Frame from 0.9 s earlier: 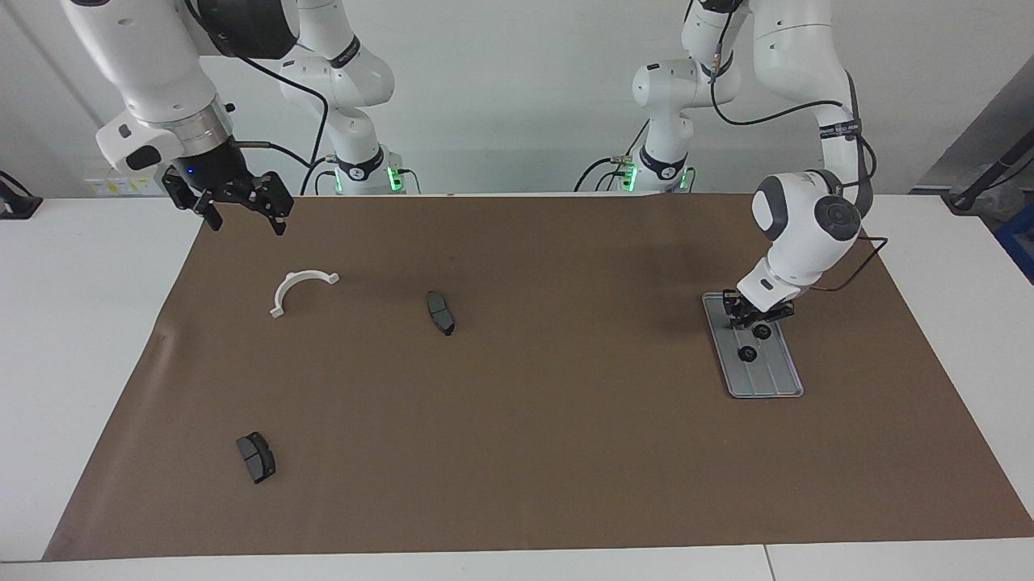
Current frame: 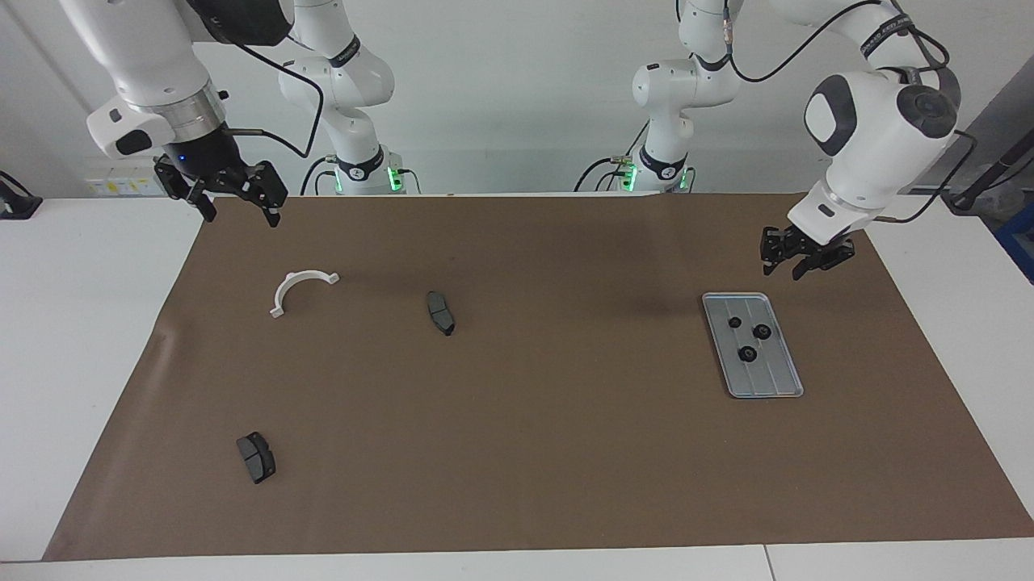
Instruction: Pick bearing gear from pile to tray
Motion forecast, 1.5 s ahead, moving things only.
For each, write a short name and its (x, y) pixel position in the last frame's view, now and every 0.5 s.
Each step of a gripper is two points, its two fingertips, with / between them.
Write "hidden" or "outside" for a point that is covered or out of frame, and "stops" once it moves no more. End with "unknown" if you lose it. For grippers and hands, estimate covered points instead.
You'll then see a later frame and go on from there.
robot's left gripper: (778, 259)/(808, 263) (792, 219)/(843, 226) stops

